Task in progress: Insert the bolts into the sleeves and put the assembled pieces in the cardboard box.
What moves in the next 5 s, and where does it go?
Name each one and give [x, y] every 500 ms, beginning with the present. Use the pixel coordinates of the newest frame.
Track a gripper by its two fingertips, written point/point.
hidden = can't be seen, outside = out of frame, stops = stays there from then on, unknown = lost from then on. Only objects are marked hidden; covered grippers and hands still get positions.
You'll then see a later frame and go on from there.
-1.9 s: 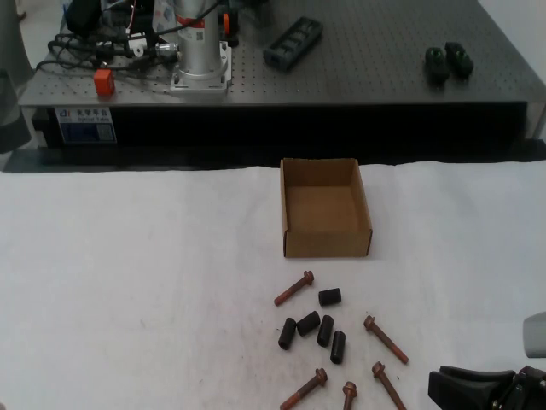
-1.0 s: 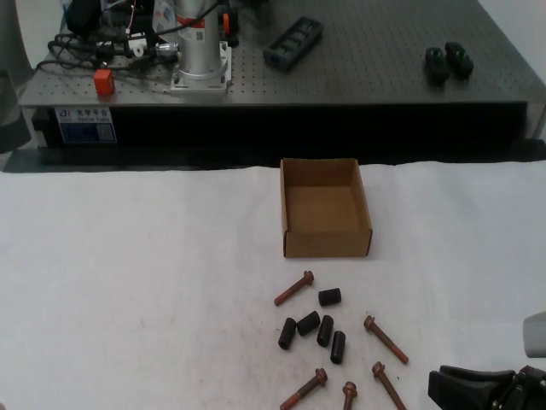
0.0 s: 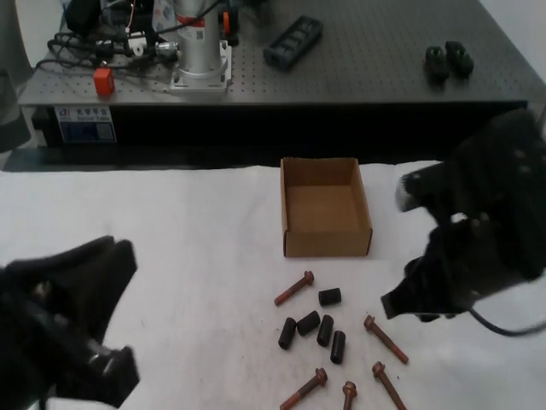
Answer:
rusty bolt: [386, 339] [385, 341] [385, 343] [393, 317] [429, 284] [455, 264] [449, 228] [432, 133] [381, 92] [352, 152] [348, 160]
black sleeve: [288, 333] [288, 333] [288, 333] [288, 333] [288, 333] [288, 333] [292, 314] [305, 267] [327, 245] [332, 248] [334, 241]
left gripper: [109, 246]/[128, 253] [124, 264]/[149, 276] [138, 282]/[171, 299] [203, 340]/[220, 350] [246, 333]/[264, 348] [271, 325]/[290, 342] [285, 317]/[298, 329] [303, 268]/[312, 279] [333, 251]/[337, 265] [337, 255]/[341, 268] [340, 248]/[344, 261]
right gripper: [424, 318]/[449, 313] [403, 328]/[422, 323] [383, 339]/[396, 332] [386, 312]/[398, 307] [421, 275]/[431, 268] [446, 253]/[455, 245] [441, 216]/[451, 208] [427, 118]/[437, 110] [376, 77]/[386, 67] [347, 140]/[355, 131] [344, 145]/[352, 136]

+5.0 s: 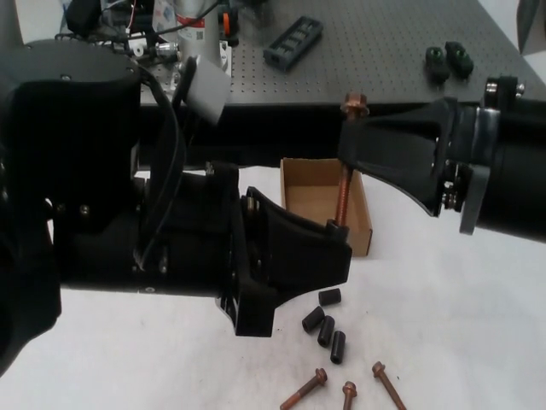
rusty bolt: [348, 160] [347, 163] [326, 195] [314, 130] [331, 184] [343, 216] [349, 223] stops
rusty bolt: [390, 388] [390, 388] [390, 388] [390, 388] [390, 388] [390, 388] [390, 388] [390, 388] [390, 388] [402, 382] [448, 357]
black sleeve: [334, 241] [338, 232] [330, 169] [315, 114] [331, 174] [344, 209] [350, 217] stops
left gripper: [340, 248]/[344, 261] [343, 239]/[348, 252] [336, 175]/[339, 186] [316, 110]/[321, 119] [327, 179]/[337, 182] [322, 184]/[346, 181] [232, 38]/[268, 36] [184, 61]/[195, 73] [160, 107]/[179, 114] [179, 148]/[201, 153] [255, 280]/[273, 289]
right gripper: [344, 145]/[352, 136] [344, 149]/[352, 139] [358, 165]/[373, 157] [457, 183]/[468, 169] outside [528, 234]/[538, 217] [447, 343]/[437, 285] [378, 382]/[406, 370] [380, 392]/[398, 383] [394, 380]/[406, 375] [437, 344]/[449, 339]

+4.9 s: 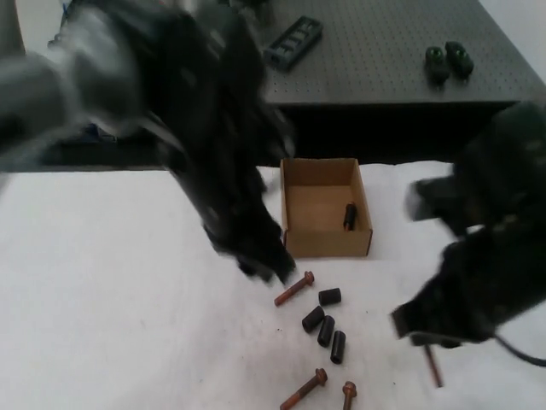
rusty bolt: [429, 354] [525, 369] [523, 371] [520, 372] [491, 278] [451, 185] [377, 124] [352, 152] [351, 165] [333, 175] [304, 148]
black sleeve: [313, 319] hidden hidden [312, 320] [316, 283] [322, 252] [336, 246] [336, 245] [334, 245] [324, 211] [307, 128]
left gripper: [247, 269]/[266, 278] [287, 324]/[302, 333] [297, 324]/[310, 334] [307, 325]/[317, 334] [312, 287]/[321, 296] [321, 257]/[328, 268] [341, 258]/[343, 275] [340, 256]/[344, 273] [339, 255]/[342, 272] [328, 220]/[332, 235] [310, 131]/[315, 140]
right gripper: [419, 341]/[431, 337] [512, 355]/[523, 348] [510, 357]/[521, 349] [508, 359]/[519, 350] [482, 263]/[493, 254] [445, 168]/[457, 159] [373, 101]/[383, 93] [348, 127]/[357, 119] [347, 141]/[356, 133] [357, 179]/[367, 170] [417, 238]/[428, 228]

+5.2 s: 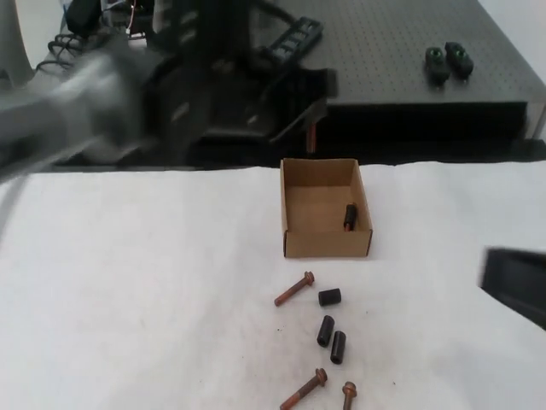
rusty bolt: [312, 115] [322, 181] [328, 222] [328, 225] [328, 225] hidden [328, 225] stops
rusty bolt: [305, 389] [305, 389] [305, 389] [305, 389] [305, 389] [305, 389] [305, 389] [305, 389] [305, 389] [309, 236] [320, 172]
black sleeve: [314, 94] [324, 170] [329, 217] [329, 219] [329, 220] hidden [329, 220] stops
black sleeve: [338, 347] [338, 347] [338, 347] [338, 347] [340, 348] [363, 347] [412, 339] [446, 340] [457, 338] [419, 363] [347, 338]
left gripper: [314, 92]/[322, 99] [319, 173]/[329, 178] [298, 206]/[313, 210] [236, 167]/[263, 173] [205, 176]/[222, 186] [214, 239]/[229, 250] [267, 342]/[283, 354] [292, 385]/[309, 398] [301, 386]/[311, 395] [310, 223]/[315, 232] [324, 155]/[327, 163]
right gripper: [485, 273]/[495, 264] [505, 290]/[515, 280] [481, 311]/[493, 303] [388, 339]/[409, 336] [347, 351]/[370, 349] [354, 354]/[374, 350] [404, 345]/[421, 343] [437, 344]/[454, 344] [447, 343]/[466, 342] [412, 367]/[423, 359] [340, 345]/[349, 335]

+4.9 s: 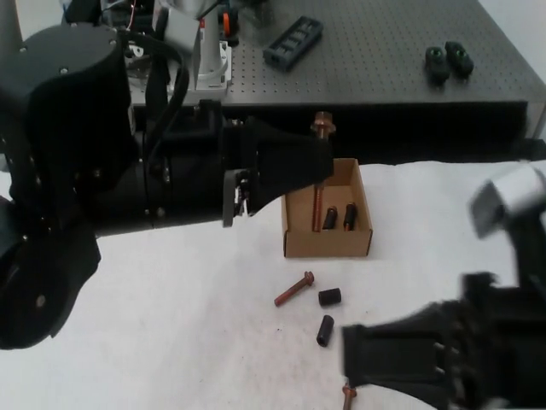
rusty bolt: [328, 225] [328, 225] [328, 225] [328, 225] [328, 225] [328, 225] [328, 225] [318, 225] [312, 227] [307, 228] [307, 228]
rusty bolt: [320, 171] [321, 178] [319, 173] [324, 184] [343, 201] [375, 81] [340, 208] [340, 229] hidden hidden hidden
black sleeve: [329, 220] [329, 220] [329, 220] [329, 220] [329, 220] [329, 220] [329, 220] [316, 221] hidden hidden hidden
black sleeve: [355, 352] [317, 283] [317, 257] [319, 238] [346, 182] [376, 64] [340, 202] [339, 223] hidden hidden hidden
black sleeve: [325, 331] [325, 331] [325, 331] [325, 331] [325, 331] [325, 331] [325, 331] [325, 331] [325, 331] [326, 331] [338, 319]
left gripper: [323, 154]/[327, 162] [325, 161]/[328, 168] [323, 155]/[327, 163] [328, 166]/[332, 174] [343, 150]/[339, 169] [307, 201]/[312, 209] [282, 224]/[287, 231] [266, 232]/[272, 242] [234, 241]/[241, 250] [208, 249]/[216, 257] [209, 255]/[218, 264]
right gripper: [348, 359]/[357, 348] [310, 291]/[318, 283] [310, 264]/[318, 256] [311, 246]/[319, 238] [339, 191]/[348, 183] [369, 70]/[380, 65] [334, 208]/[346, 207] [343, 155]/[371, 157] [331, 258]/[358, 254] [322, 340]/[345, 332] [332, 327]/[346, 323]

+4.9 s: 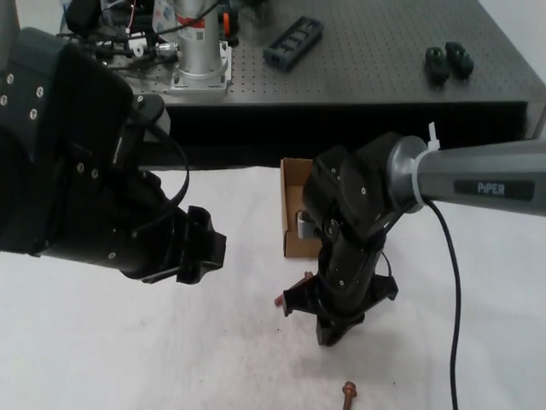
rusty bolt: [294, 288] [294, 288] [294, 288] [294, 288] [304, 282] [314, 215] [308, 132] [312, 136] [315, 143] [328, 159] [346, 173]
black sleeve: [329, 331] [375, 272] [429, 313] [462, 337] [454, 322] [411, 287] [351, 256] [328, 226] [314, 206] [328, 186] [350, 161]
left gripper: [208, 249]/[216, 258] [213, 278]/[224, 287] [267, 275]/[280, 288] [296, 278]/[310, 292] [302, 277]/[312, 288] [312, 204]/[320, 212] [307, 114]/[312, 123] [312, 115]/[317, 124] [316, 121]/[320, 129] [324, 126]/[324, 138] [333, 120]/[329, 138]
right gripper: [323, 339]/[337, 335] [368, 278]/[381, 276] [422, 319]/[436, 316] [455, 343]/[469, 340] [448, 329]/[461, 325] [404, 295]/[415, 288] [346, 265]/[354, 256] [320, 237]/[329, 229] [305, 218]/[314, 211] [319, 197]/[329, 189] [340, 169]/[351, 161]

